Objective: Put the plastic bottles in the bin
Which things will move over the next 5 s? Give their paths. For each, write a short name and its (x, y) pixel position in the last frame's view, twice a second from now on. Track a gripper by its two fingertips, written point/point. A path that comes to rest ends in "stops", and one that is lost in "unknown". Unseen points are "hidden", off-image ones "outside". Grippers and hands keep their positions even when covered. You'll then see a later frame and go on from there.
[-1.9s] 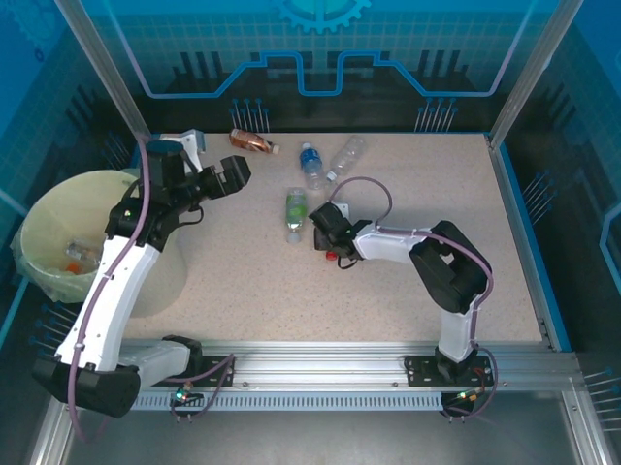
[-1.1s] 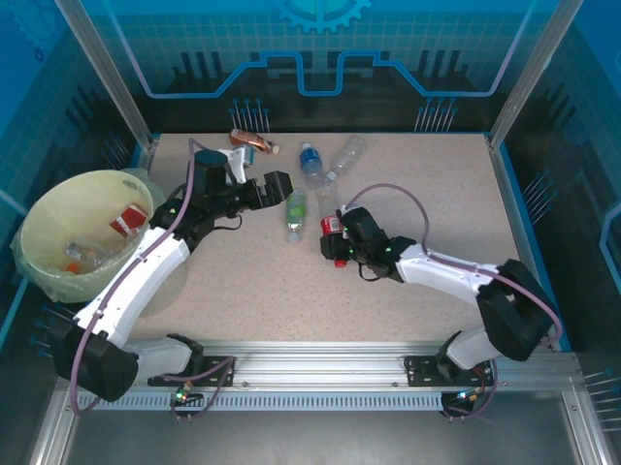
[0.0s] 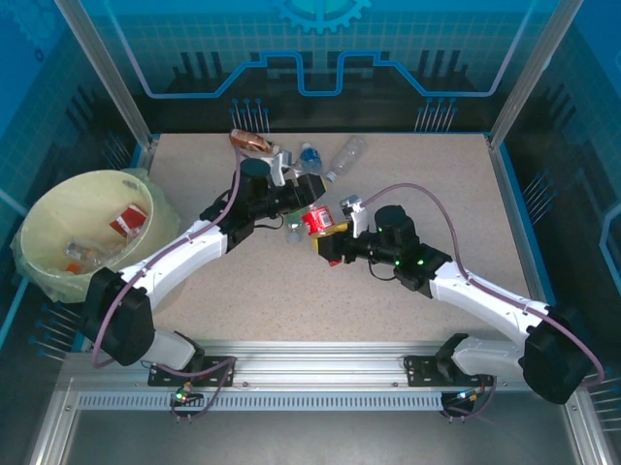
red-label cola bottle: (314, 211) (304, 206) (251, 200) (191, 181) (149, 187) (106, 192) (95, 197) (84, 202) (74, 207) (76, 212) (76, 199)
robot's left gripper: (312, 193)/(326, 185) (302, 185)/(314, 180) (241, 181)/(259, 177) (170, 151)/(195, 147) (68, 145)/(97, 135) (79, 176)/(108, 165) (82, 196)/(121, 175) (57, 218)/(92, 184) (47, 234)/(75, 195) (86, 233)/(101, 209) (87, 216)/(106, 200)
robot's right gripper: (315, 239)/(326, 232) (314, 248)/(336, 230) (334, 237)/(364, 219) (349, 231)/(382, 217) (349, 229)/(383, 217) (346, 230)/(379, 217) (347, 230)/(380, 217) (349, 228)/(383, 216) (347, 231)/(379, 219) (343, 233)/(375, 221) (340, 234)/(372, 221)

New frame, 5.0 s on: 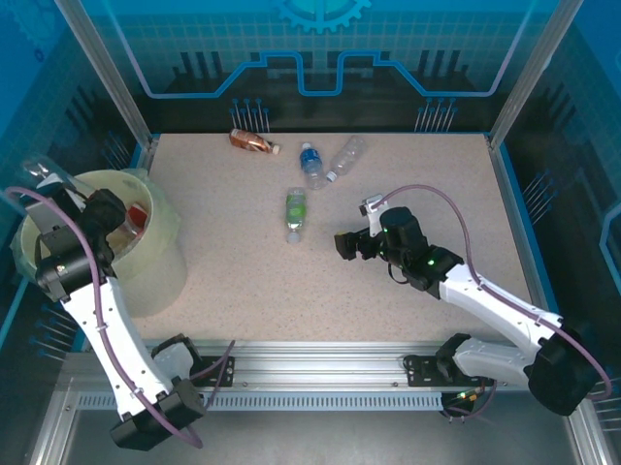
red-label cola bottle: (76, 199) (85, 217) (90, 231) stops
green-label bottle: (296, 213) (296, 213) (296, 213) (296, 213) (296, 213) (295, 213) (294, 213) (285, 206) (270, 194) (215, 178) (140, 167)
robot's left gripper: (86, 216)/(106, 200) (85, 238)/(117, 210) (119, 209)/(153, 183) (217, 187)/(254, 177) (261, 198)/(295, 192) (281, 200)/(312, 197) (286, 208)/(306, 207) (280, 210)/(296, 209) (267, 186)/(284, 185) (220, 160)/(238, 156) (113, 157)/(132, 145)
robot's right gripper: (340, 234)/(372, 221) (334, 229)/(365, 216) (341, 222)/(373, 212) (357, 229)/(390, 222) (358, 229)/(391, 223) (357, 230)/(391, 223) (354, 234)/(387, 225) (341, 242)/(370, 227) (336, 238)/(364, 222) (332, 237)/(360, 221) (329, 233)/(357, 217)

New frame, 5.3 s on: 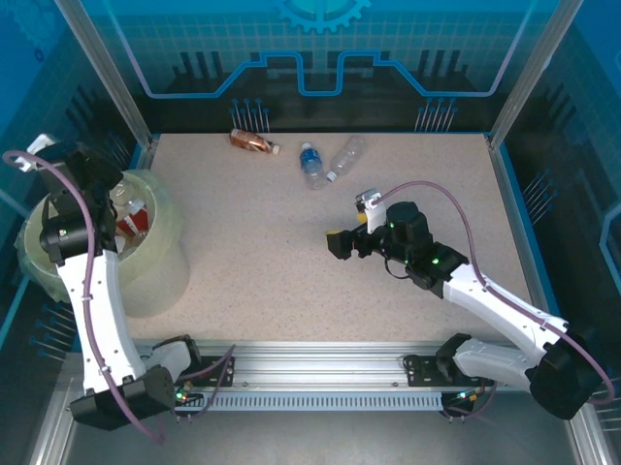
green-label bottle: (110, 181) (100, 197) (107, 206) (111, 211) hidden (114, 213) stops
robot's left gripper: (79, 175)/(95, 158) (65, 207)/(84, 171) (73, 197)/(95, 162) (95, 200)/(119, 170) (124, 159)/(158, 132) (229, 148)/(265, 136) (276, 173)/(307, 164) (298, 155)/(327, 147) (296, 175)/(320, 168) (297, 178)/(313, 173) (290, 187)/(307, 182)
robot's right gripper: (329, 233)/(357, 217) (329, 234)/(356, 217) (329, 234)/(356, 218) (328, 235)/(356, 218) (332, 230)/(361, 216) (351, 216)/(383, 214) (350, 190)/(382, 192) (351, 194)/(383, 198) (361, 194)/(393, 199) (369, 205)/(403, 209) (363, 212)/(394, 214)

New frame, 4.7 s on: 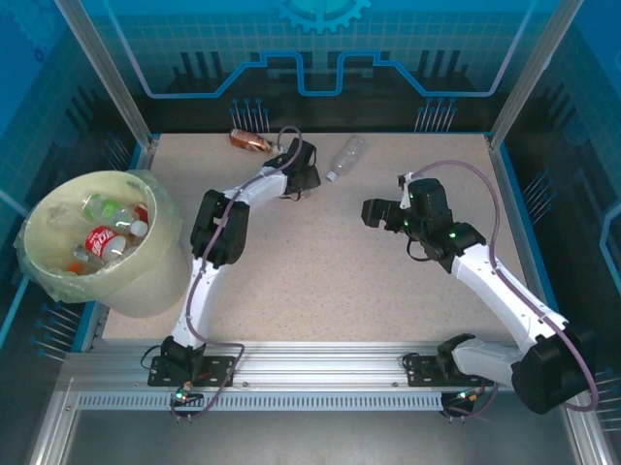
blue-label bottle: (306, 173) (297, 168) (274, 156) (213, 150) (123, 168) (61, 211) hidden hidden (71, 255) stops
robot's left gripper: (294, 185)/(310, 180) (293, 184)/(311, 180) (270, 171)/(291, 167) (205, 157)/(231, 153) (107, 180)/(134, 166) (48, 227)/(70, 206) (45, 265)/(74, 225) (74, 232)/(103, 194) (174, 179)/(205, 159) (208, 168)/(233, 152) (209, 173)/(236, 158)
robot's right gripper: (369, 207)/(401, 210) (352, 215)/(382, 213) (344, 215)/(373, 210) (344, 212)/(374, 208) (343, 211)/(373, 207) (340, 202)/(371, 198) (336, 199)/(367, 195) (337, 198)/(367, 197) (349, 179)/(379, 188) (339, 157)/(367, 169) (340, 153)/(364, 170)

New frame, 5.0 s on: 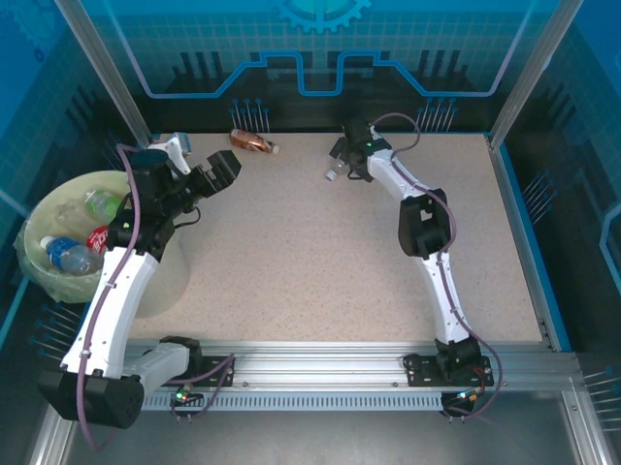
clear unlabelled bottle: (345, 158) (349, 159) (361, 181) (372, 201) (367, 208) (356, 205) (331, 201) (295, 197) (250, 191) (169, 179) (105, 182)
robot's left gripper: (209, 173)/(236, 158) (209, 176)/(237, 161) (226, 179)/(251, 165) (273, 190)/(296, 181) (315, 192)/(334, 188) (333, 179)/(348, 176) (334, 180)/(349, 176) (322, 177)/(335, 176) (240, 166)/(261, 163) (150, 154)/(179, 147) (75, 171)/(103, 156)
robot's right gripper: (340, 154)/(364, 170) (339, 160)/(355, 171) (345, 187)/(363, 193) (359, 205)/(377, 209) (354, 212)/(369, 212) (338, 212)/(349, 210) (323, 209)/(332, 205) (316, 211)/(334, 203) (335, 205)/(364, 199) (341, 197)/(371, 195) (342, 195)/(372, 194)

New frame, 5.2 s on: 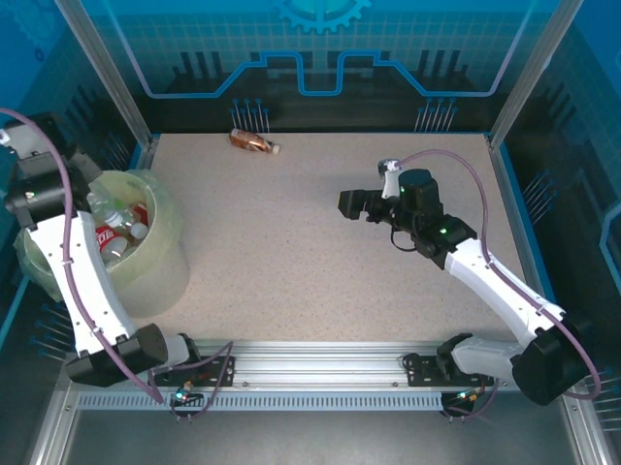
clear unlabelled bottle: (83, 186) (79, 223) stops
robot's left gripper: (50, 180)/(76, 162) (36, 222)/(70, 189) (77, 177)/(119, 152) (177, 127)/(221, 117) (248, 130)/(282, 118) (259, 140)/(284, 123) (258, 159)/(279, 142) (258, 159)/(275, 146) (253, 166)/(267, 158) (249, 156)/(277, 145) (236, 142)/(266, 143)
robot's right gripper: (342, 196)/(372, 195) (339, 192)/(367, 193) (351, 192)/(381, 195) (368, 195)/(398, 201) (378, 205)/(408, 209) (378, 206)/(409, 209) (371, 200)/(401, 203) (365, 195)/(394, 198) (364, 193)/(394, 197) (366, 191)/(396, 195) (374, 189)/(405, 194)

